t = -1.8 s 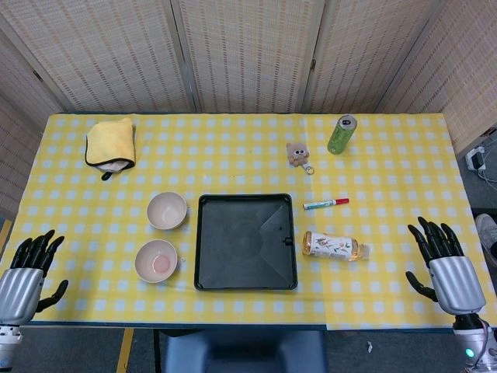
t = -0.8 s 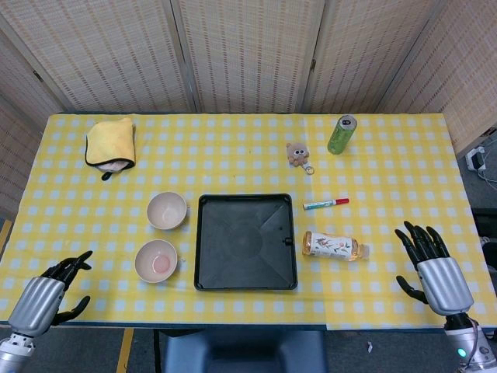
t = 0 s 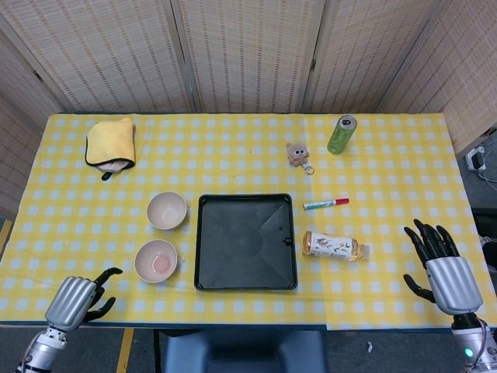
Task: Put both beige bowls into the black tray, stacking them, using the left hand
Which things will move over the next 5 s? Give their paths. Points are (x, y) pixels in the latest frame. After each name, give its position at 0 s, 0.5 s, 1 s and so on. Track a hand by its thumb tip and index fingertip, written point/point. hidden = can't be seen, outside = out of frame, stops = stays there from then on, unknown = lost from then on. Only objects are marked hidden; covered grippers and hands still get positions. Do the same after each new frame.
beige bowl with pink inner base: (156, 261) (156, 261) (156, 261) (161, 261) (166, 257) (187, 249) (225, 246) (243, 238) (245, 232) stops
left robot hand: (113, 298)/(121, 271) (136, 297)/(144, 274) (150, 293)/(157, 273) (154, 285)/(157, 275) (158, 281)/(159, 275) (178, 272)/(179, 267) (214, 267)/(216, 263) (230, 258)/(233, 253) (231, 251)/(239, 242) (223, 248)/(236, 232) (188, 236)/(192, 222)
right robot hand: (405, 276)/(405, 228) (406, 275)/(406, 227) (407, 275)/(408, 226) (408, 274)/(409, 226) (408, 274)/(408, 227) (410, 275)/(412, 227) (417, 274)/(422, 226) (423, 271)/(430, 222) (426, 269)/(433, 220) (426, 269)/(433, 220) (422, 272)/(428, 223)

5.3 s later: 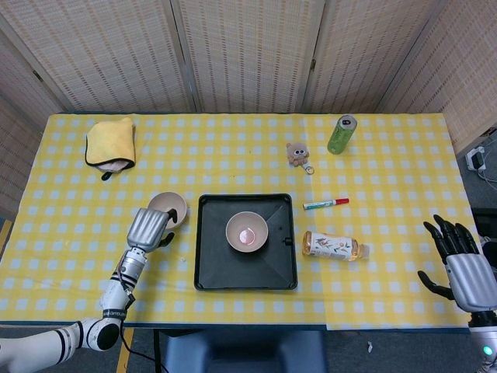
plain beige bowl: (167, 211) (167, 211) (167, 210) (169, 209) (179, 213) (204, 220) (231, 226) (240, 228) (245, 231) stops
left robot hand: (172, 234)/(175, 221) (168, 233)/(169, 224) (166, 231)/(166, 224) (167, 229)/(167, 226) (175, 235)/(176, 231) (197, 243)/(198, 238) (222, 248)/(223, 244) (230, 249)/(232, 245) (233, 251)/(238, 244) (229, 247)/(241, 228) (171, 250)/(180, 215)
right robot hand: (419, 272)/(425, 223) (417, 272)/(422, 223) (415, 272)/(419, 224) (414, 272)/(418, 223) (412, 275)/(414, 226) (413, 279)/(416, 229) (421, 282)/(426, 231) (424, 280)/(431, 229) (426, 278)/(433, 227) (425, 279)/(431, 228) (407, 285)/(408, 235)

